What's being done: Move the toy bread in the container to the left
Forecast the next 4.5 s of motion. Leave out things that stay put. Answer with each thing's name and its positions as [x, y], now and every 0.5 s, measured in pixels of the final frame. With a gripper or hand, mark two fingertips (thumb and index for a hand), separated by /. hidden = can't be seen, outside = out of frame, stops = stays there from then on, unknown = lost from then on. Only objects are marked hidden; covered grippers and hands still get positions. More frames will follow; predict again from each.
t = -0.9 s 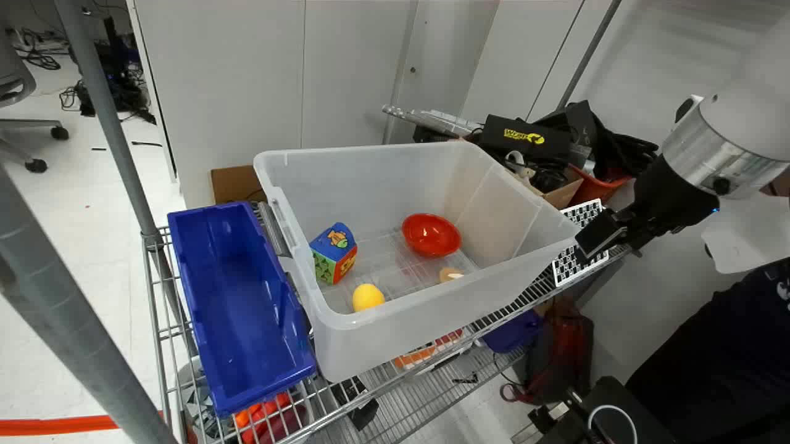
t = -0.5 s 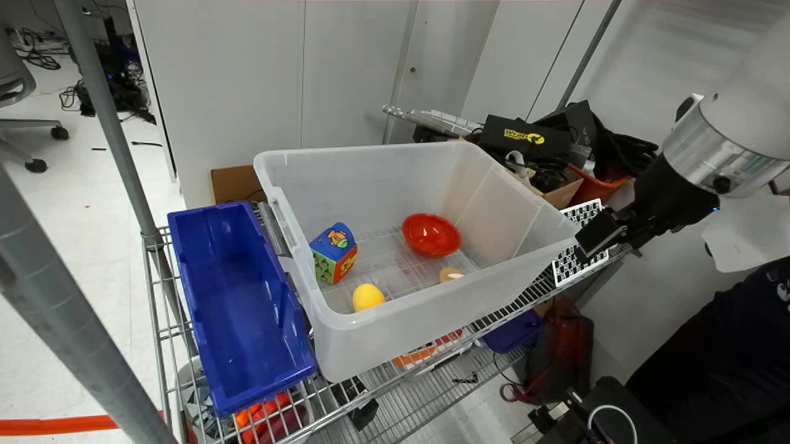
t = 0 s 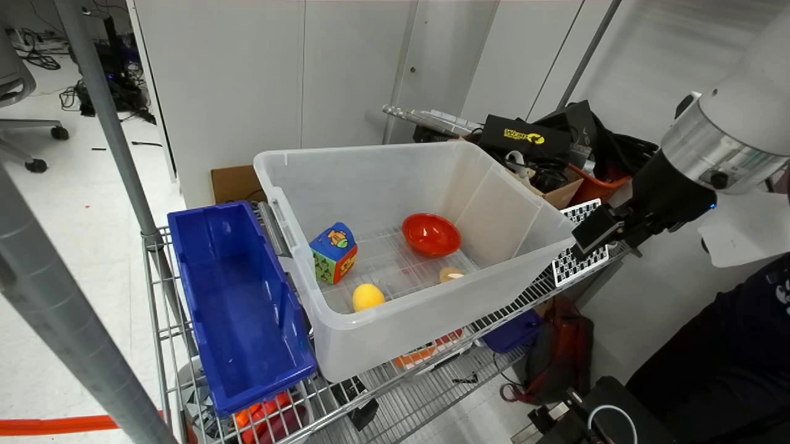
tan toy bread: [456, 282] [456, 282] [456, 282] [456, 282] [456, 282] [456, 282] [449, 285] [423, 275] [409, 277] [404, 287]
human hand: outside [706, 201]/[680, 205] [659, 244]/[636, 255] [662, 263]/[641, 285] [649, 278]/[629, 303] [641, 294]/[620, 322] [670, 261]/[652, 287] [668, 248]/[648, 265] [639, 279]/[618, 302] [650, 279]/[630, 303]
gripper: [627, 242]/[579, 254] [586, 202]/[537, 201] [528, 217]/[487, 207] [493, 252]/[457, 246] [482, 273]/[445, 273] [474, 275]/[452, 275] [455, 279]/[452, 279] [428, 264]/[426, 264] [412, 267]/[409, 267] [410, 277]/[407, 278]

